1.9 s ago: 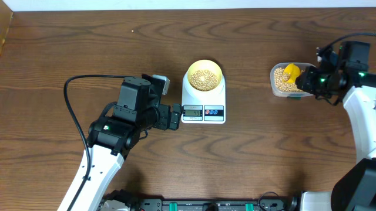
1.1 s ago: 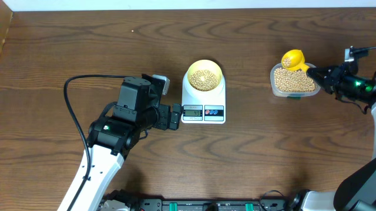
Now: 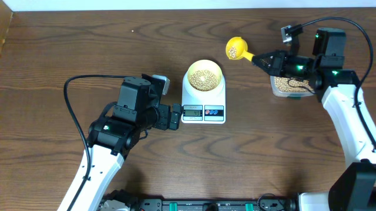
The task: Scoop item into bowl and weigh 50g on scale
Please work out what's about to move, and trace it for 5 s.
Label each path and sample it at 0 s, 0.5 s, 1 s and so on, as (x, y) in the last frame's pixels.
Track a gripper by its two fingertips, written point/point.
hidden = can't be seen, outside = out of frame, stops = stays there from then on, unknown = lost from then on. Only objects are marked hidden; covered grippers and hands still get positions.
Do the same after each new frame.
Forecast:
yellow measuring scoop: (242, 52) (224, 56) (220, 58) (219, 58) (217, 59) stops
robot's right gripper: (253, 59)/(253, 59) (235, 63)/(235, 63) (230, 65)/(230, 65) (230, 65)/(230, 65) (225, 67)/(225, 67) stops

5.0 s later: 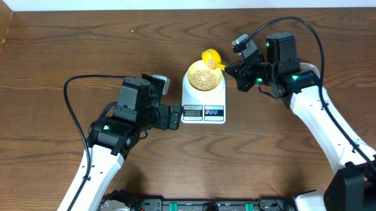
yellow measuring scoop: (216, 62) (216, 60) (216, 60) (236, 50) (268, 48) (292, 64) (305, 75) (307, 72) (308, 71) (306, 80) (308, 82)
robot's right gripper: (226, 69)/(226, 69) (226, 67)/(226, 67) (226, 67)/(226, 67) (244, 55)/(244, 55) (277, 53)/(277, 53) (305, 75)/(305, 75) (314, 81)/(314, 81) (310, 80)/(310, 80) (311, 79)/(311, 79) (309, 85)/(309, 85) (305, 83)/(310, 86)

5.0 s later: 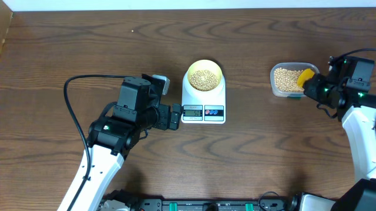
robot's right gripper: (305, 83)/(310, 86) (295, 77)/(318, 91) (306, 92)/(333, 108) (312, 91)/(339, 108) (330, 72)/(363, 82) (329, 90)/(373, 94) (320, 108)/(360, 112) (318, 111)/(358, 116) (314, 120)/(353, 125) (303, 129)/(344, 126) (303, 124)/(344, 123)

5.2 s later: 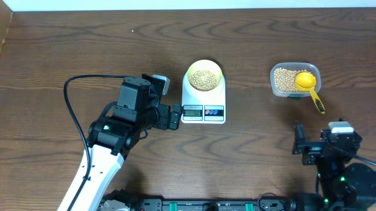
robot's right gripper: (297, 122)/(337, 120) (287, 118)/(324, 115) (284, 116)/(320, 114) (281, 119)/(315, 116) stops

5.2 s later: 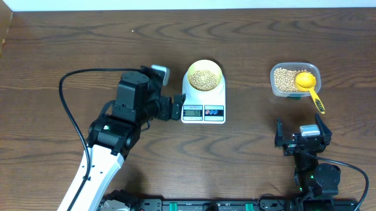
robot's left gripper: (156, 88)/(184, 96) (133, 69)/(165, 72) (110, 70)/(144, 69) (108, 90)/(141, 89) (99, 103)/(132, 100) (88, 114)/(120, 107) (85, 116)/(117, 109) (85, 118)/(117, 110) (101, 120)/(131, 117) stops

